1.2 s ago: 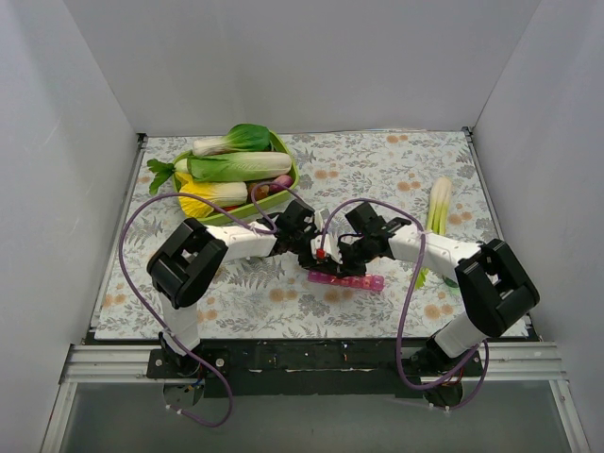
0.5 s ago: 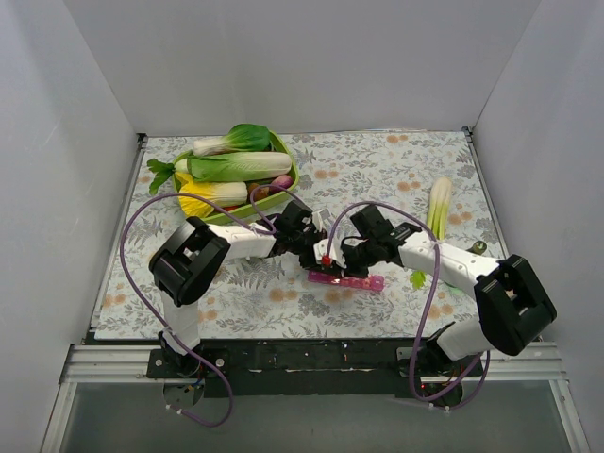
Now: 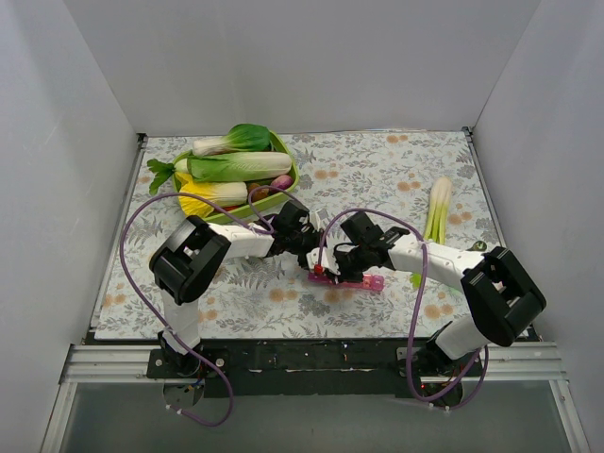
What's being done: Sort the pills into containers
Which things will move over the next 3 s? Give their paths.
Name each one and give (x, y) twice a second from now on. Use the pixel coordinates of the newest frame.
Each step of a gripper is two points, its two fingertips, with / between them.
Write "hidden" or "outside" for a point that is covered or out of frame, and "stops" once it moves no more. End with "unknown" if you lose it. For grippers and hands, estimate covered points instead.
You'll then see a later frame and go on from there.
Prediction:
robot's left gripper: (334, 273)/(335, 273) (334, 273)/(335, 273) (333, 274)/(335, 273) (333, 273)/(334, 272) (332, 272)/(333, 272) (329, 254)/(333, 253) (258, 194)/(287, 202)
robot's right gripper: (333, 281)/(333, 281) (331, 274)/(331, 274) (328, 279)/(328, 279) (330, 276)/(330, 276) (338, 267)/(338, 267) (351, 256)/(351, 249) (378, 206)/(405, 186)

